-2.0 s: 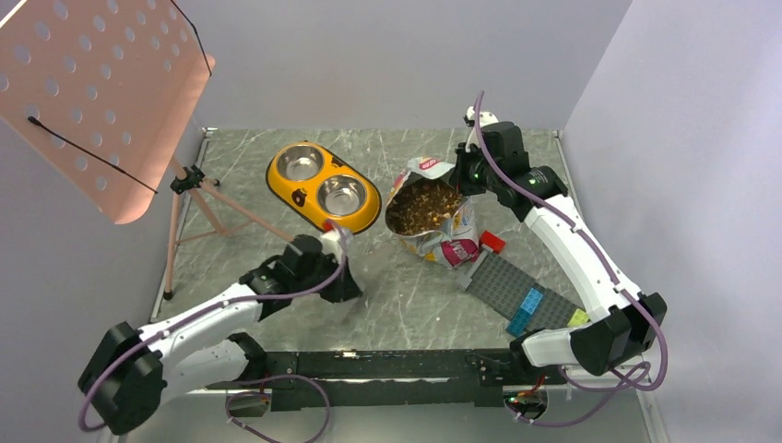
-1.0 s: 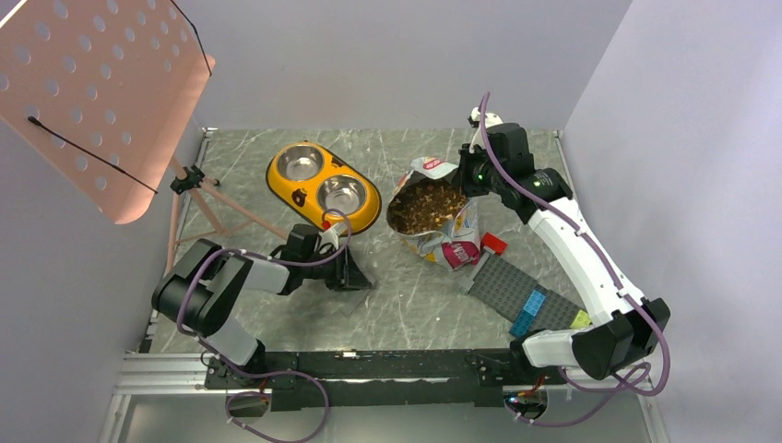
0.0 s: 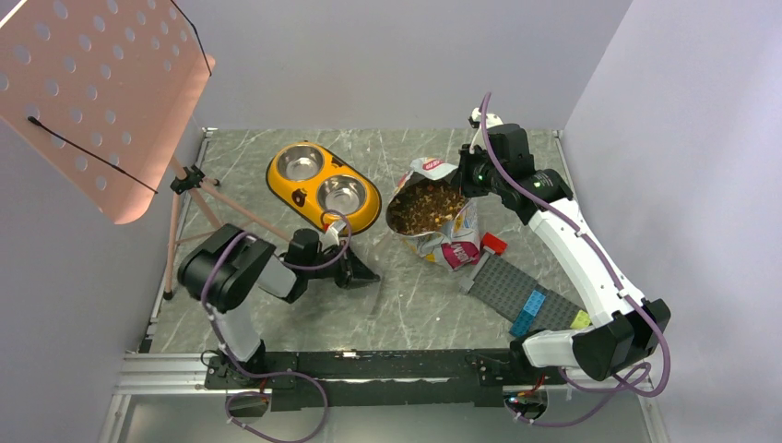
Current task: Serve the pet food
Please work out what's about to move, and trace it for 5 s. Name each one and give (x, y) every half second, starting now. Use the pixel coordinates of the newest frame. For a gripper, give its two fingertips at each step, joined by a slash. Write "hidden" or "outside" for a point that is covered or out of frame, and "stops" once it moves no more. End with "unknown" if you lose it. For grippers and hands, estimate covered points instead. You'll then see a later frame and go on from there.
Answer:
clear plastic scoop: (375, 272) (374, 272) (374, 272) (374, 272) hidden hidden (364, 285) (379, 224) (378, 232) (390, 237) (401, 236)
robot's left gripper: (379, 278)/(379, 278) (376, 285)/(379, 280) (368, 277)/(380, 273) (366, 290)/(391, 294) (369, 276)/(385, 280) (373, 285)/(379, 285) (346, 299)/(352, 300) (361, 238)/(367, 236) (371, 249)/(376, 243) (398, 250)/(403, 244) (406, 246)/(410, 242)
robot's right gripper: (453, 182)/(453, 182) (453, 182)/(453, 182) (453, 182)/(453, 182) (452, 183)/(452, 183) (450, 191)/(450, 191) (451, 191)/(451, 191) (454, 181)/(454, 181) (433, 188)/(433, 188) (428, 191)/(428, 191) (422, 194)/(422, 194) (422, 200)/(422, 200)

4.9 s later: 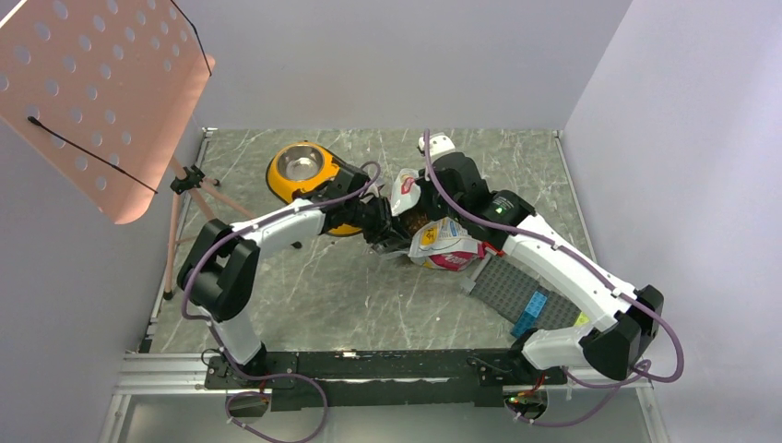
clear plastic scoop: (400, 237) (407, 227) (402, 222) (403, 223) (404, 225) (400, 228) (403, 227) (399, 226) (370, 212) (343, 194) (328, 189)
robot's left gripper: (407, 246)/(411, 242) (395, 241)/(398, 238) (395, 237)/(397, 234) (395, 243)/(397, 240) (397, 245)/(398, 241) (390, 247)/(392, 244) (395, 245)/(395, 242) (388, 250)/(388, 247) (362, 238)/(361, 235) (331, 201)/(330, 197) (328, 208)/(328, 203)
robot's right gripper: (421, 200)/(421, 200) (434, 192)/(434, 192) (436, 191)/(436, 191) (439, 188)/(439, 188) (439, 188)/(439, 188) (440, 187)/(440, 187) (440, 187)/(440, 187) (443, 186)/(443, 186) (460, 179)/(460, 179) stops

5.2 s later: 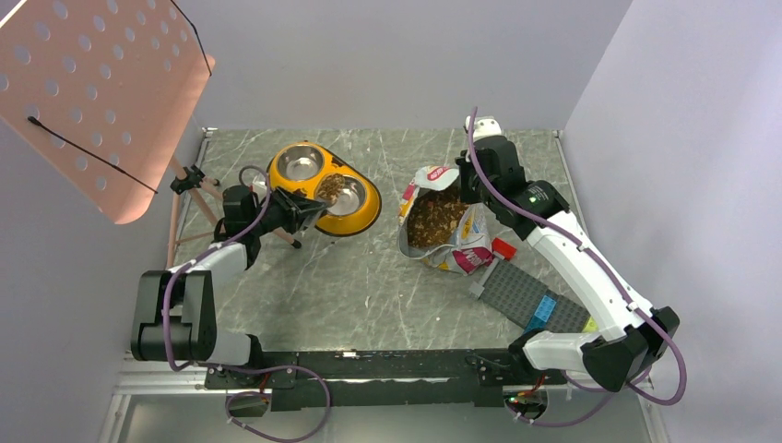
clear plastic scoop: (326, 193) (325, 197) (324, 201) (323, 195) (327, 188) (328, 187) (352, 203) (383, 223) (409, 241) (415, 239) (418, 233)
robot's left gripper: (326, 210)/(326, 205) (321, 215)/(322, 210) (328, 206)/(330, 200) (328, 201)/(331, 195) (336, 192)/(339, 186) (337, 192)/(340, 186) (353, 218)/(358, 212) (393, 246)/(399, 245) (410, 253)/(416, 250) (423, 248)/(429, 244) (424, 247)/(428, 244)
robot's right gripper: (463, 183)/(463, 183) (462, 183)/(462, 183) (463, 183)/(463, 183) (463, 183)/(463, 183) (463, 183)/(463, 183) (462, 183)/(462, 183) (461, 183)/(461, 183) (461, 184)/(461, 184) (451, 189)/(451, 189) (445, 196)/(445, 196) (444, 201)/(444, 201)

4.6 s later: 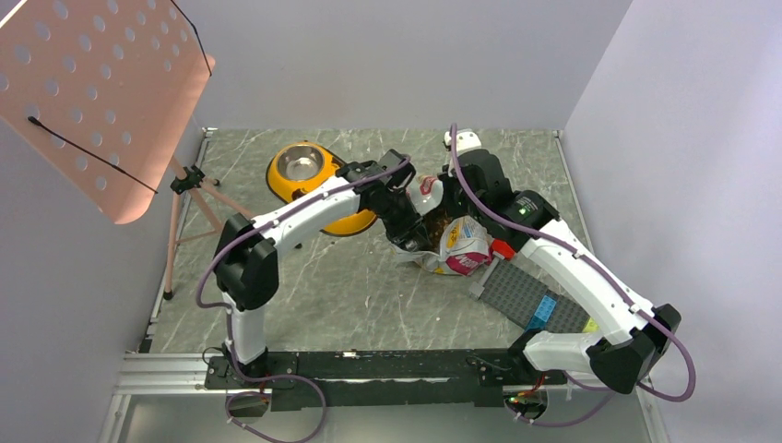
robot's left gripper: (423, 249)/(429, 245) (424, 247)/(427, 244) (407, 248)/(409, 245) (407, 247)/(411, 244) (400, 255)/(403, 251) (402, 257)/(405, 254) (406, 255)/(409, 252) (405, 257)/(408, 253) (402, 258)/(406, 254) (401, 253)/(404, 250) (396, 261)/(398, 259)

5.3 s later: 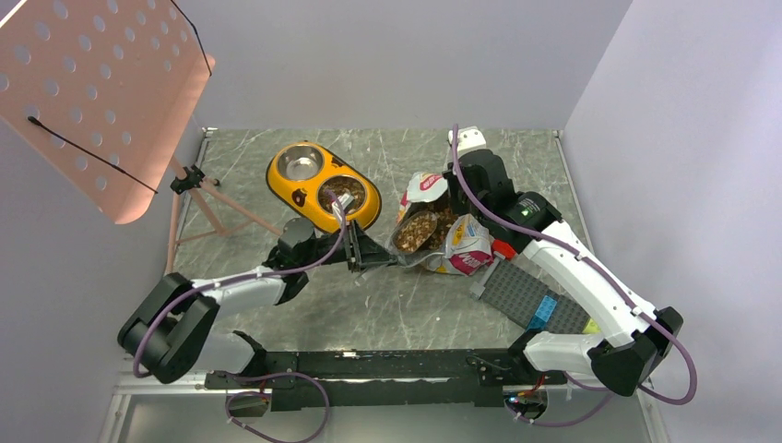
clear plastic scoop: (408, 236) (395, 228) (363, 201) (334, 166) (312, 160) (303, 161) (307, 162) (309, 161) (309, 160) (306, 159) (336, 179)
robot's left gripper: (396, 259)/(397, 257) (384, 252)/(384, 250) (356, 221)/(355, 218) (337, 181)/(337, 176) (321, 170)/(320, 165) (310, 167)/(309, 161) (314, 159)/(312, 153) (322, 168)/(320, 162) (321, 156)/(318, 150) (317, 158)/(315, 152) (343, 184)/(344, 177)

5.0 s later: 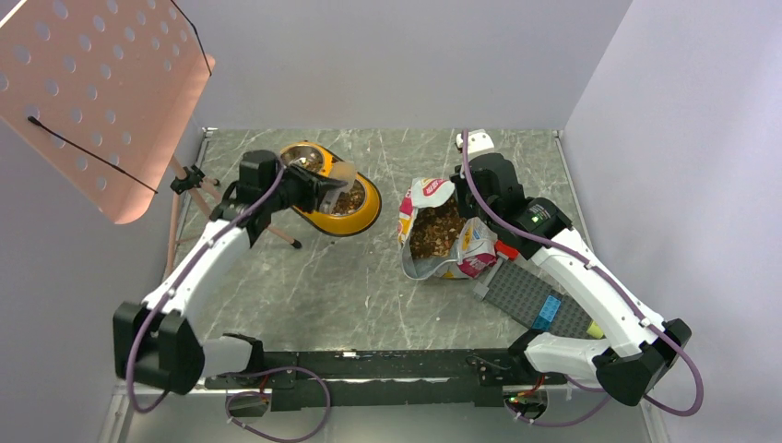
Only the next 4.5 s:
clear plastic scoop: (338, 181) (387, 230) (410, 242) (414, 249) (424, 245) (428, 235) (421, 231) (419, 234) (417, 233) (423, 233)
robot's left gripper: (344, 191)/(345, 184) (379, 251)/(383, 250) (400, 257)/(406, 253) (419, 265)/(425, 260) (428, 255)/(433, 250) (423, 250)/(426, 247) (410, 252)/(412, 250) (408, 256)/(409, 254) (405, 254)/(406, 253) (413, 255)/(414, 253)

